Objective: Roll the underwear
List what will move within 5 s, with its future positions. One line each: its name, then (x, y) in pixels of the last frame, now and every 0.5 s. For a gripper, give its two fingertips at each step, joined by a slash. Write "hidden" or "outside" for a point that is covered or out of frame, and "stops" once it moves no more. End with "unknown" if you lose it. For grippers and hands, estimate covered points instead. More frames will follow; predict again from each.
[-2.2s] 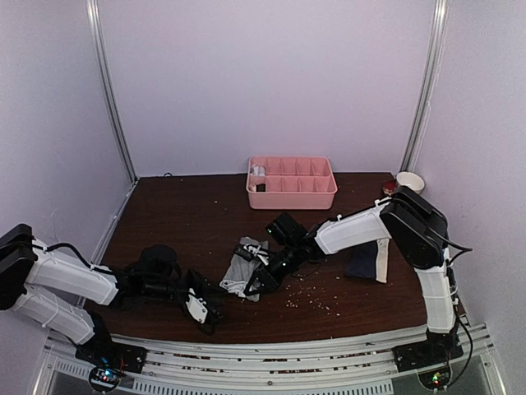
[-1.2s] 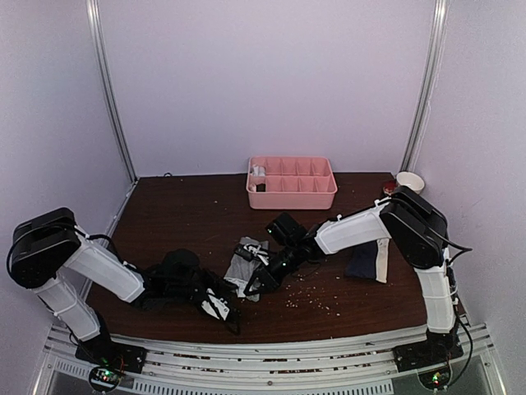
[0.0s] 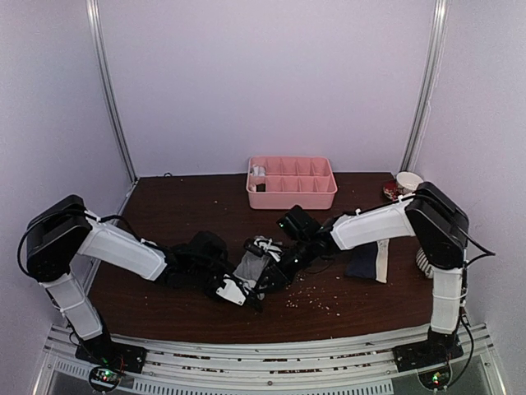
left gripper: (247, 295)/(246, 285) (248, 293)/(250, 286) (247, 292)/(250, 287) (246, 293)/(250, 288) (246, 293)/(250, 288) (244, 292)/(249, 287) (234, 293)/(242, 284) (212, 297)/(224, 281) (211, 299)/(222, 277) (237, 293)/(242, 270) (242, 290)/(244, 272)
right gripper: (255, 292)/(256, 287) (293, 295)/(284, 282) (298, 316)/(282, 300) (255, 318)/(249, 306) (244, 300)/(246, 289) (247, 300)/(248, 289) (255, 303)/(252, 289) (258, 297)/(256, 286) (255, 286)/(256, 280) (255, 285)/(256, 280) (260, 285)/(261, 279)

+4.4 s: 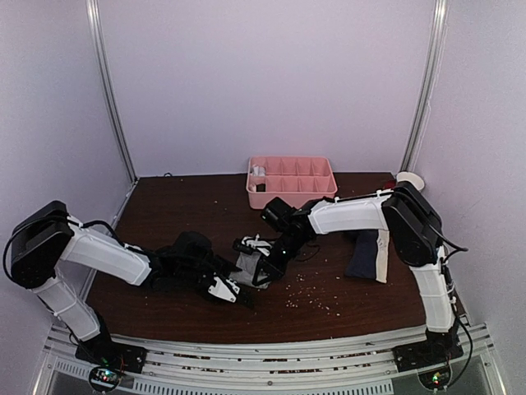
gray underwear: (252, 266) (254, 264) (255, 263) (255, 262) (253, 262) (253, 262) (253, 261) (251, 261) (246, 262) (240, 265) (235, 267)
left gripper: (237, 293)/(242, 270) (241, 290)/(244, 272) (246, 287)/(246, 274) (244, 284)/(245, 275) (241, 281)/(244, 276) (240, 280)/(243, 276) (240, 280)/(243, 276) (236, 281)/(241, 276) (226, 279)/(237, 267) (212, 285)/(226, 268) (209, 297)/(218, 279)
right gripper: (254, 285)/(256, 280) (259, 285)/(261, 279) (264, 285)/(266, 278) (272, 295)/(269, 284) (280, 308)/(272, 291) (261, 299)/(253, 284) (259, 292)/(251, 279) (262, 292)/(254, 278) (261, 288)/(255, 276) (252, 283)/(250, 276) (242, 281)/(244, 276)

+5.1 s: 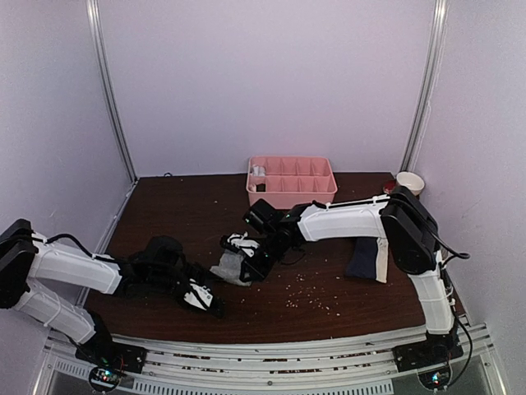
gray underwear: (234, 267) (235, 267) (236, 266) (240, 265) (251, 267) (251, 268) (255, 264) hidden hidden hidden (243, 264)
left gripper: (215, 298)/(220, 279) (224, 290)/(227, 268) (231, 286)/(229, 269) (236, 282)/(233, 271) (235, 281)/(240, 276) (239, 280)/(243, 275) (240, 277)/(244, 272) (240, 277)/(244, 272) (231, 278)/(239, 272) (219, 285)/(231, 269) (220, 285)/(230, 263)
right gripper: (241, 281)/(243, 276) (241, 281)/(243, 276) (241, 280)/(244, 275) (247, 281)/(248, 276) (295, 283)/(285, 278) (292, 323)/(280, 307) (250, 308)/(243, 292) (253, 294)/(246, 280) (252, 297)/(249, 280) (248, 283)/(249, 273) (246, 272)/(248, 268)

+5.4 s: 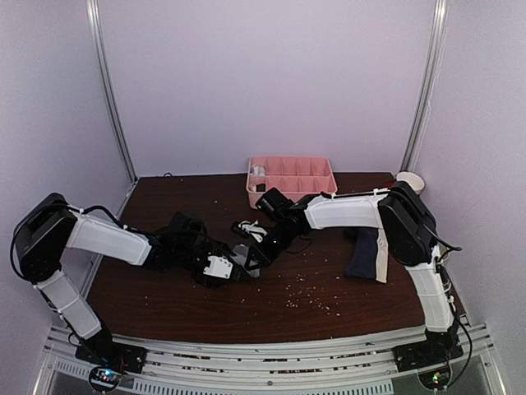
gray underwear: (245, 261) (246, 262) (247, 264) (242, 273) (241, 276) (241, 276) (241, 276) (241, 276) (241, 276) (243, 277) (246, 289)
pink divided organizer box: (291, 183) (291, 183) (291, 183) (291, 183) (291, 183) (291, 183) (292, 189) (294, 199) (295, 206) stops
left gripper: (237, 276)/(236, 255) (235, 274)/(237, 260) (232, 273)/(237, 265) (229, 279)/(234, 273) (228, 281)/(233, 275) (228, 281)/(233, 275) (228, 281)/(233, 275) (228, 281)/(233, 275) (229, 281)/(233, 276) (232, 285)/(235, 279) (234, 294)/(238, 289)
right gripper: (246, 269)/(248, 265) (251, 268)/(252, 263) (258, 262)/(259, 255) (282, 220)/(278, 206) (278, 192)/(275, 174) (284, 196)/(281, 178) (292, 203)/(289, 186) (300, 211)/(297, 195) (302, 225)/(297, 211) (293, 255)/(280, 246) (275, 281)/(268, 275)

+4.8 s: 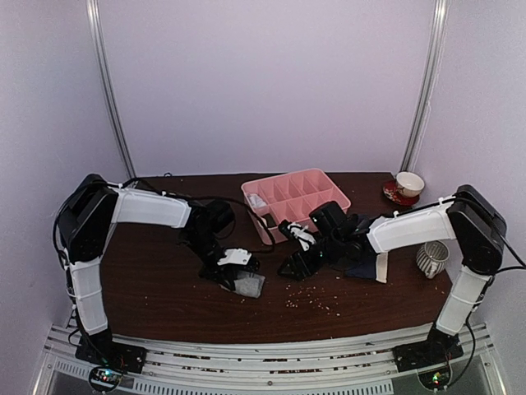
gray underwear: (245, 284) (248, 294) (247, 298) (247, 300) (247, 300) (247, 301) (245, 300) (245, 269) (255, 184) (263, 170) (270, 183)
left gripper: (233, 290)/(237, 285) (235, 299)/(239, 293) (235, 302)/(239, 296) (235, 303)/(239, 297) (235, 304)/(241, 296) (233, 305)/(244, 293) (222, 284)/(238, 259) (200, 257)/(210, 224) (200, 250)/(204, 216) stops
right gripper: (288, 276)/(278, 272) (260, 287)/(256, 278) (251, 292)/(249, 284) (252, 295)/(250, 287) (252, 298)/(252, 292) (251, 300)/(252, 296) (253, 300)/(254, 296) (255, 271)/(256, 267) (265, 194)/(263, 186) (270, 182)/(266, 171) (272, 197)/(269, 187)

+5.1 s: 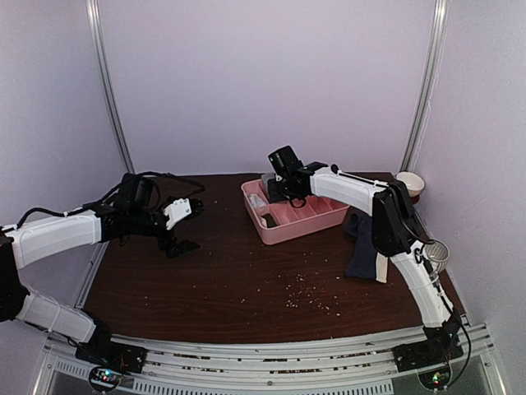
gray underwear: (271, 187) (274, 194) (278, 202) (281, 208) (282, 208) (282, 209) (282, 209) (283, 210) (283, 210) (283, 210) hidden
pink divided organizer box: (295, 206) (301, 212) (305, 216) stops
left gripper: (200, 246)/(202, 213) (200, 246)/(202, 213) (200, 248)/(203, 215) (201, 250)/(205, 216) (201, 250)/(205, 216) (201, 250)/(205, 216) (202, 250)/(205, 217) (202, 251)/(205, 217) (202, 251)/(205, 217) (234, 259)/(246, 227) (300, 271)/(316, 249)
right gripper: (272, 202)/(270, 193) (278, 207)/(275, 198) (281, 213)/(277, 205) (281, 219)/(277, 211) (283, 218)/(279, 211) (281, 209)/(276, 202) (281, 210)/(276, 202) (283, 217)/(278, 209) (280, 183)/(275, 173) (329, 219)/(324, 203) (372, 228)/(371, 216)

